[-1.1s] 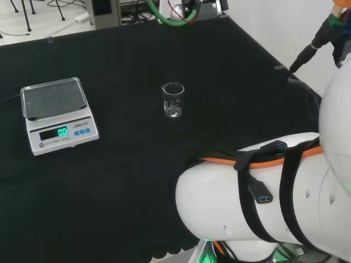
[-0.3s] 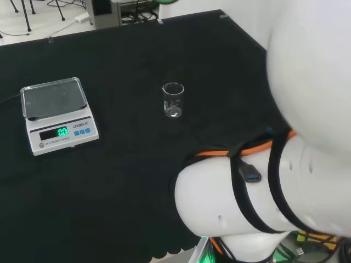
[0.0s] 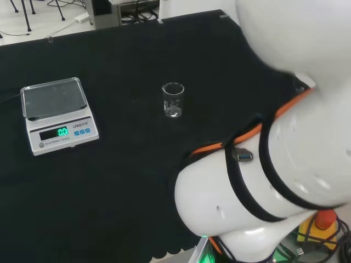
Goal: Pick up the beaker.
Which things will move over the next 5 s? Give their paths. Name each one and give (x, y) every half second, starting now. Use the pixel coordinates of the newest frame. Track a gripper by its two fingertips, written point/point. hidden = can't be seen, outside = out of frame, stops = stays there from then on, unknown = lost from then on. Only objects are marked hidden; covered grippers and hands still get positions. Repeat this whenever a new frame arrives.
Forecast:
clear glass beaker: (173, 100) (173, 100) (173, 100) (173, 100) (173, 100) (173, 100) (172, 101) (169, 103) (166, 105) (160, 95) (153, 81)
robot gripper: outside (130, 28)/(166, 20) (144, 49)/(182, 39) (146, 75)/(182, 63) (140, 84)/(175, 71) (143, 91)/(175, 77) (148, 97)/(176, 84) (154, 105)/(175, 91) (160, 112)/(175, 99) (155, 105)/(169, 91) (148, 93)/(162, 79)

